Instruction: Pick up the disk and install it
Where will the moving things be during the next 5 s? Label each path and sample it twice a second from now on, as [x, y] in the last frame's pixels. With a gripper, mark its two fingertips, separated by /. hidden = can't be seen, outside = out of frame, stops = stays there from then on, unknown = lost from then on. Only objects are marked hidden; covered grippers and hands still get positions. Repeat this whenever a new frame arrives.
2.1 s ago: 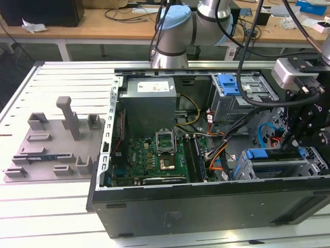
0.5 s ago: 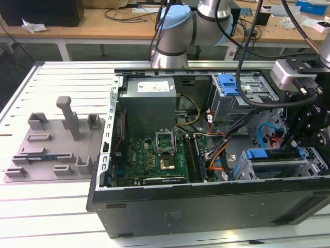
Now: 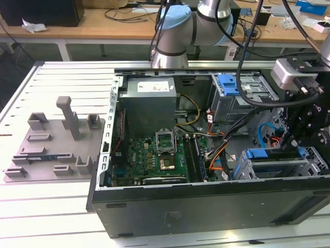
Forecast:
gripper: [285, 145]/[287, 148] [288, 139]/[291, 144] [288, 137]/[293, 145] [288, 137]/[293, 145] [288, 137]/[292, 144] [289, 139]/[291, 142] [289, 140]/[291, 142] [289, 140]/[290, 143] [288, 141]/[290, 144] stops

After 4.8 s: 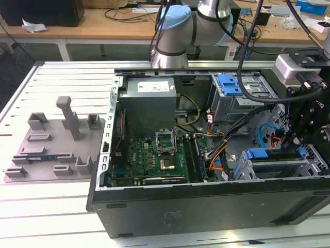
gripper: [287, 143]/[289, 146] [287, 143]/[289, 146] [287, 144]/[289, 146] [287, 144]/[288, 147] [286, 145]/[288, 148] [286, 145]/[287, 148] [286, 146]/[287, 149] [285, 146]/[287, 149] [284, 144]/[288, 151] [281, 136]/[287, 147] [281, 126]/[288, 136]

